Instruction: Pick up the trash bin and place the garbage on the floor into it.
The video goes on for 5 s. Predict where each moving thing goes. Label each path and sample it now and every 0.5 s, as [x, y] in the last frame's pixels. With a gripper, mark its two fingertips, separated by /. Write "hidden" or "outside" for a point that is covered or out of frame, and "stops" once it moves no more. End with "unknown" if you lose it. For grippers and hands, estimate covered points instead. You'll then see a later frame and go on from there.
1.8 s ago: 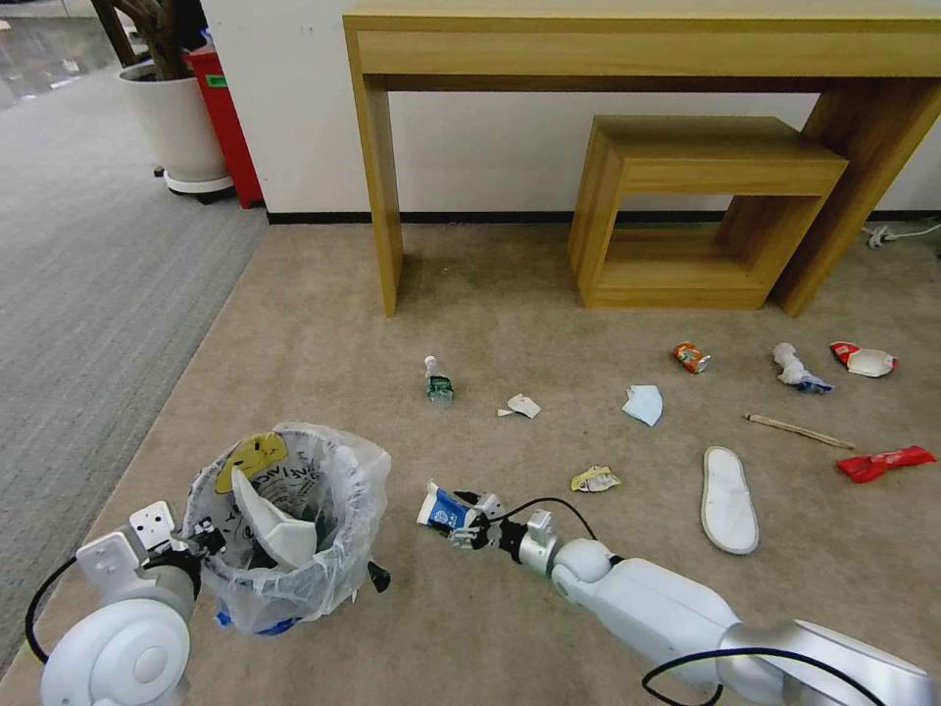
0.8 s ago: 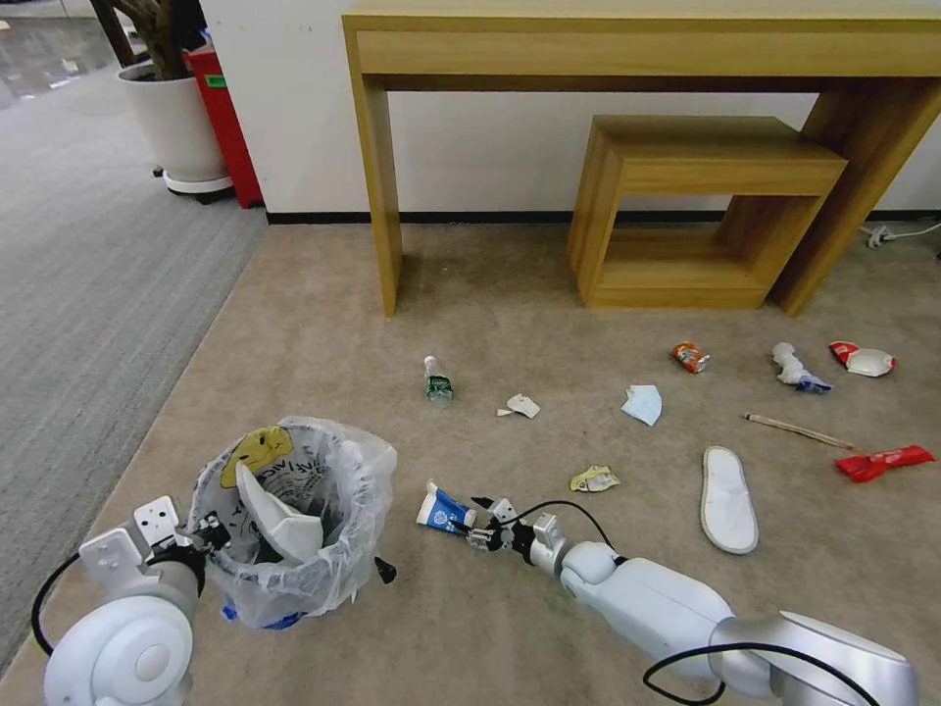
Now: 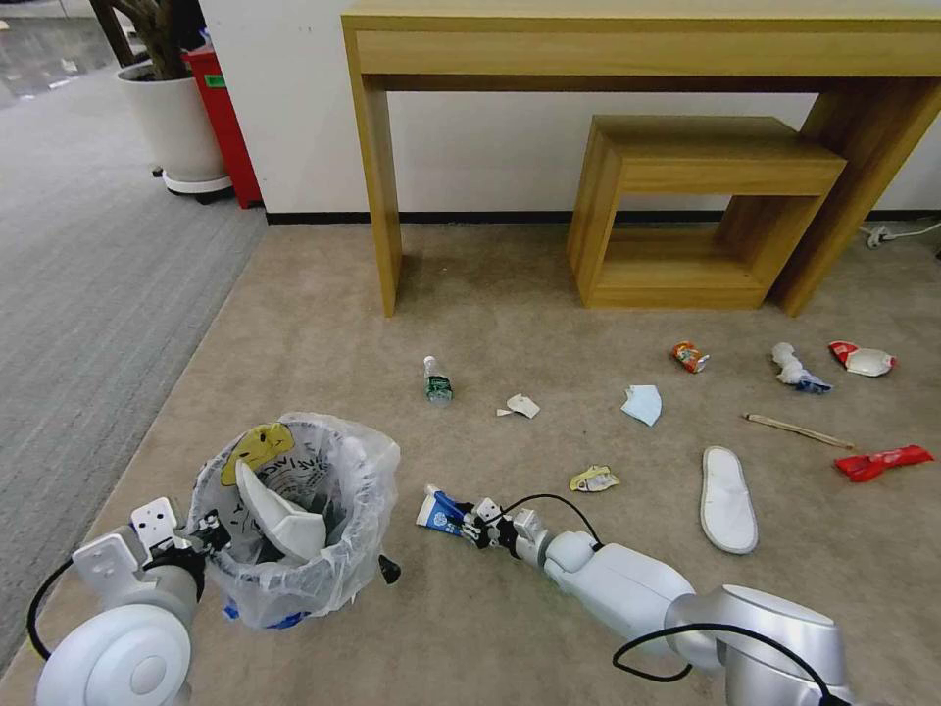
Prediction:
trash bin with plastic liner: [297, 521] [297, 518] [300, 519] [302, 517] [303, 513] [303, 511] [303, 512] [312, 517] [323, 521] stops
blue and white paper cup: [443, 510] [447, 516] [451, 424] [406, 384] [316, 437] [299, 488] [316, 508] [328, 516] [336, 520] stops
robot's left gripper: [215, 516]/[215, 516] [215, 513]/[216, 513] [219, 515]/[219, 514] [224, 513]/[225, 513] [227, 509]/[228, 508] [224, 506]/[225, 506] [225, 508]/[225, 508] [233, 508]/[233, 507] [244, 506]/[245, 505] stops
robot's right gripper: [459, 505]/[449, 519] [455, 514]/[455, 514] [497, 451]/[496, 451] [422, 358]/[422, 359] [336, 439]/[335, 440] [313, 459]/[308, 468] [368, 406]/[342, 440] [497, 323]/[455, 341] [657, 322]/[602, 328] [739, 354]/[675, 357] [778, 362]/[709, 363]

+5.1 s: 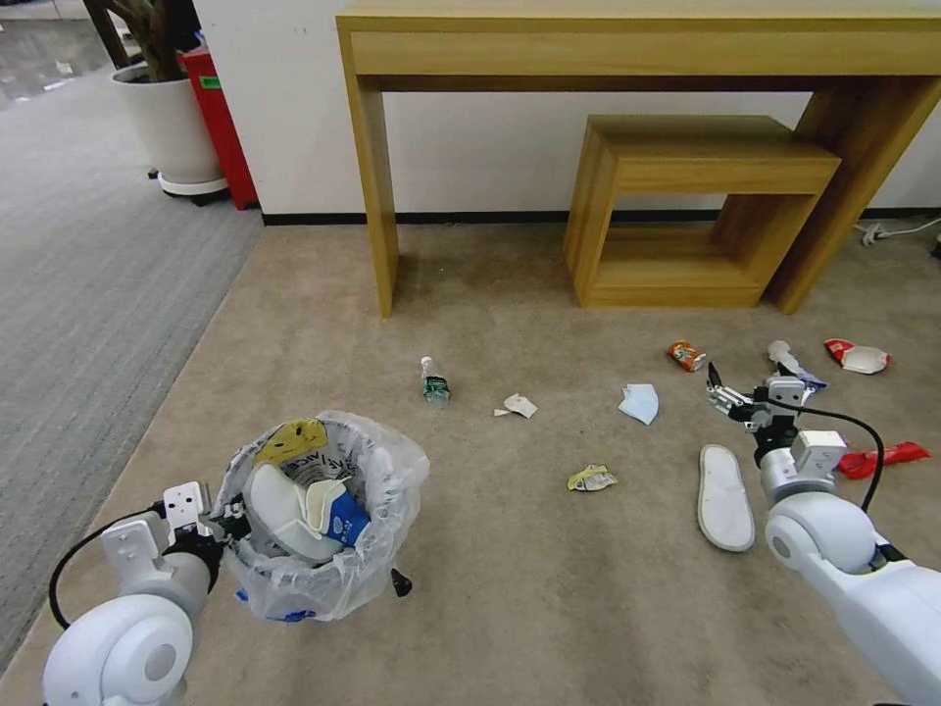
white slipper: [725, 499] [698, 485] [681, 477] [670, 472] [673, 483] [686, 513] [700, 549] [709, 568] [709, 568] [709, 568] [701, 554]
crumpled yellow wrapper: [591, 478] [569, 472] [554, 469] [545, 468] [545, 478] [551, 508] [557, 543] [560, 560] stops
robot's left gripper: [242, 499]/[243, 498] [238, 504]/[239, 504] [233, 507]/[234, 507] [235, 507]/[236, 507] [232, 508]/[233, 507] [233, 509]/[233, 508] [232, 510]/[233, 510] [233, 512]/[234, 512] stops
robot's right gripper: [781, 364]/[711, 364] [776, 363]/[706, 365] [769, 364]/[700, 366] [764, 361]/[696, 365] [756, 361]/[689, 366] [754, 363]/[688, 367] [750, 365]/[684, 370] [752, 390]/[688, 390] [760, 519]/[697, 514] [768, 574]/[704, 566] [748, 572]/[693, 564]

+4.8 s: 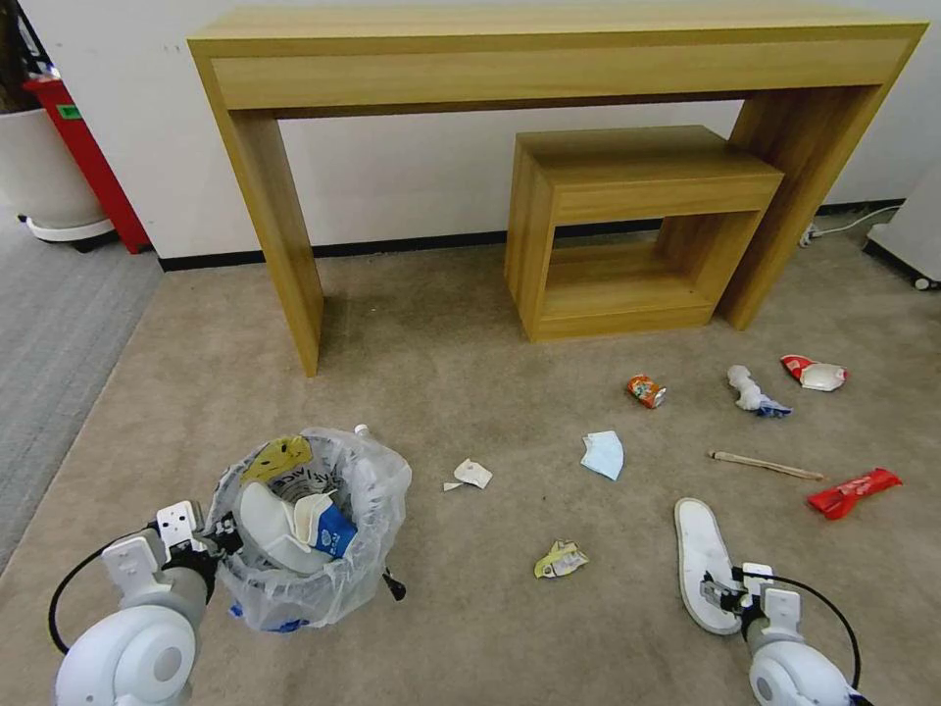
trash bin with plastic liner: [309, 529] [312, 528] [316, 527] [319, 525] [336, 528] [343, 528] [339, 524] stops
blue and white paper cup: [324, 525] [327, 523] [330, 521] [334, 519] [352, 522] [361, 522] [360, 519] [361, 517] [365, 518] hidden [362, 510]
white slipper: [709, 568] [690, 532] [670, 497] [651, 462] [504, 329] [382, 337] [308, 407] [278, 445] [279, 475] [313, 509] [312, 513]
robot's left gripper: [231, 517]/[232, 517] [227, 517]/[228, 517] [239, 516]/[239, 516] [241, 513]/[242, 513] [262, 512]/[263, 512] [266, 513]/[266, 513] [263, 508]/[263, 508] [264, 506]/[264, 506] [264, 504]/[265, 504] [267, 502]/[268, 502] [260, 504]/[261, 504]
robot's right gripper: [766, 582]/[707, 572] [743, 572]/[697, 566] [729, 569]/[713, 567] [659, 464]/[658, 464] [517, 302]/[517, 302] [403, 353]/[403, 354] [340, 419]/[340, 420] [326, 453]/[326, 453] [295, 474]/[295, 474] [334, 459]/[316, 489] [403, 361]/[355, 398]

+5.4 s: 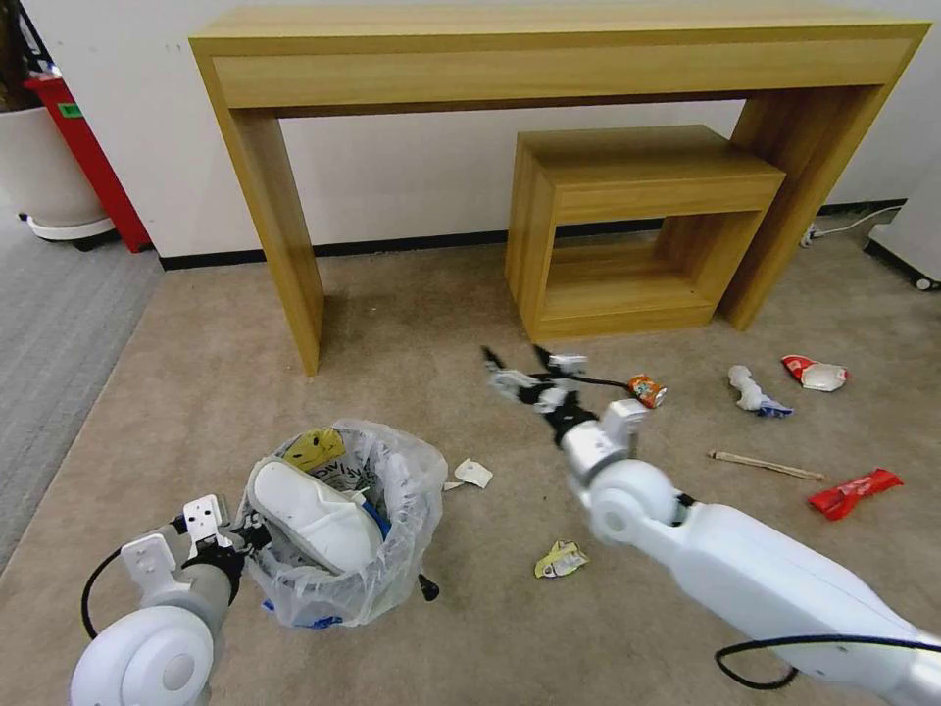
crumpled yellow wrapper: [560, 560] [560, 560] [560, 560] [560, 560] [551, 560] [543, 560] [542, 557] [548, 553] [527, 512] [466, 417] [409, 420]
robot's right gripper: [501, 341]/[450, 351] [644, 372]/[593, 368] [663, 456]/[613, 446] [629, 551]/[580, 536] [604, 561]/[556, 546] [579, 559]/[535, 548] [561, 558]/[537, 552] [553, 554]/[548, 553] [559, 524]/[559, 524] [516, 372]/[516, 372] [396, 424]/[396, 424]

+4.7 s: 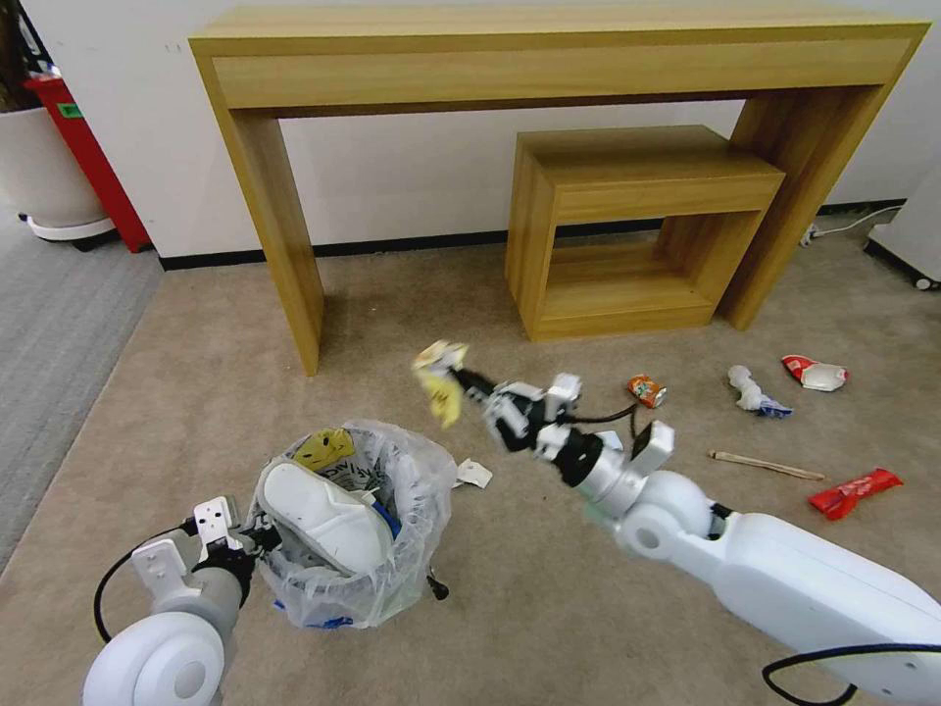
crumpled yellow wrapper: [441, 379] [387, 448] [350, 489] [343, 501] [347, 546] [341, 548] stops
robot's right gripper: [456, 369]/[456, 369] [368, 448]/[368, 449] [361, 486]/[361, 486] [364, 473]/[352, 491] [391, 460]/[359, 506] [482, 349]/[436, 367] [641, 336]/[590, 331] [712, 348]/[655, 338] [731, 357]/[672, 347] [735, 359]/[675, 350] [739, 362]/[677, 354]

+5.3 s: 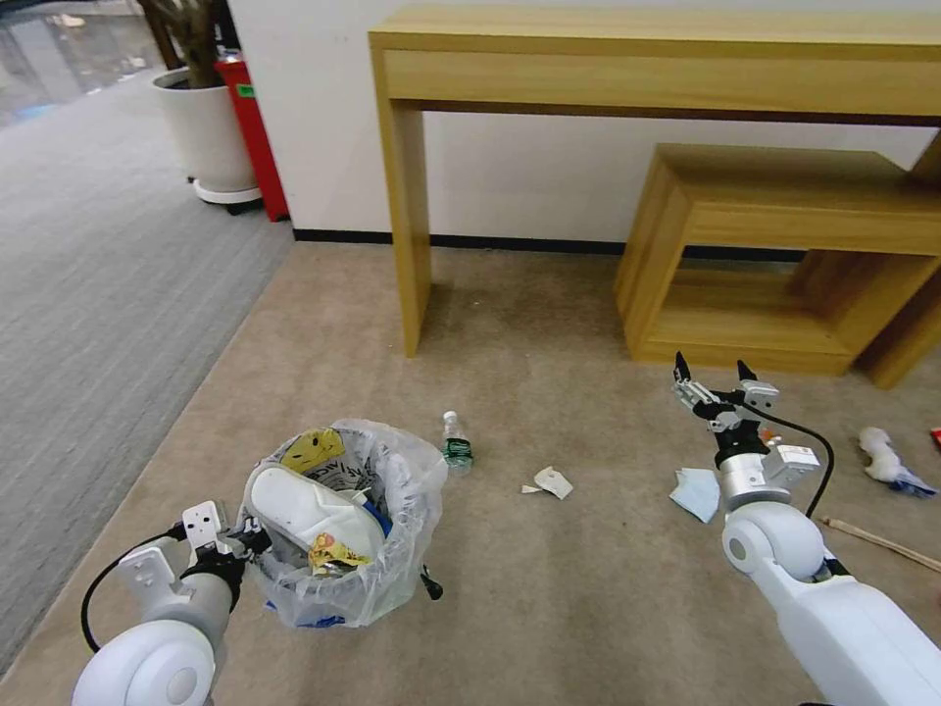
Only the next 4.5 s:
robot's right gripper: [742, 364]/[681, 355] [740, 359]/[678, 352] [737, 357]/[674, 353] [738, 359]/[675, 356] [736, 361]/[673, 358] [728, 373]/[667, 370] [712, 450]/[656, 435] [705, 556]/[647, 534] [665, 569]/[614, 549] [633, 558]/[589, 540]

